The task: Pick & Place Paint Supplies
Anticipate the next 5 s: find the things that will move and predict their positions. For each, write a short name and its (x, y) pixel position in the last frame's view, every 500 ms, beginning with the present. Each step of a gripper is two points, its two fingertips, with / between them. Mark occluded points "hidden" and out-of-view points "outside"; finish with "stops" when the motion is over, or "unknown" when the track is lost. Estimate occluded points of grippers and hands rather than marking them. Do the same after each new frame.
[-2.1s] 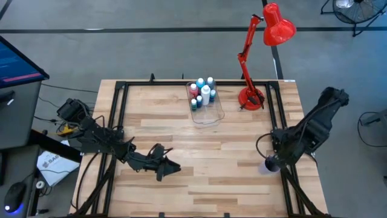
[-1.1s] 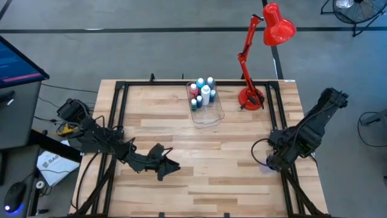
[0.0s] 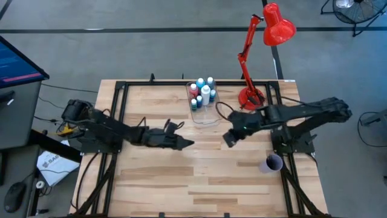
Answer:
robot's left gripper: (193, 142)/(194, 142) (196, 136)/(196, 136) (200, 132)/(200, 132) (201, 125)/(201, 125) (199, 118)/(199, 118) (196, 117)/(196, 117) (195, 116)/(195, 116) (193, 114)/(193, 114) (195, 119)/(195, 119) stops
robot's right gripper: (226, 137)/(226, 137) (221, 130)/(221, 130) (220, 126)/(220, 126) (218, 127)/(218, 127) (218, 127)/(218, 127) (218, 127)/(218, 127) (218, 127)/(218, 127) (218, 128)/(218, 128) (215, 129)/(215, 129) (228, 121)/(228, 121) (228, 121)/(228, 121)

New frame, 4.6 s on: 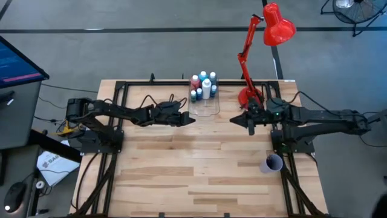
robot's left gripper: (195, 120)/(195, 120) (195, 120)/(195, 120) (196, 120)/(196, 120) (196, 119)/(196, 119) (196, 120)/(196, 120) (197, 120)/(197, 120) (197, 120)/(197, 120) (197, 120)/(197, 120) (191, 111)/(191, 111) (174, 114)/(174, 114) (158, 116)/(158, 116)
robot's right gripper: (229, 120)/(229, 120) (228, 121)/(228, 121) (236, 119)/(236, 119) (249, 121)/(249, 121) (253, 119)/(253, 119) (248, 125)/(248, 125) (243, 132)/(243, 132) stops

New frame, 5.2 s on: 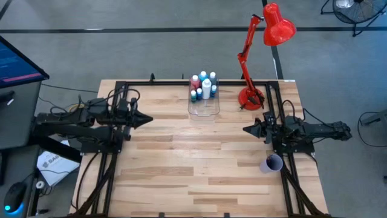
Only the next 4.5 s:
robot's left gripper: (154, 118)/(154, 118) (149, 123)/(149, 123) (148, 129)/(148, 129) (152, 133)/(152, 133) stops

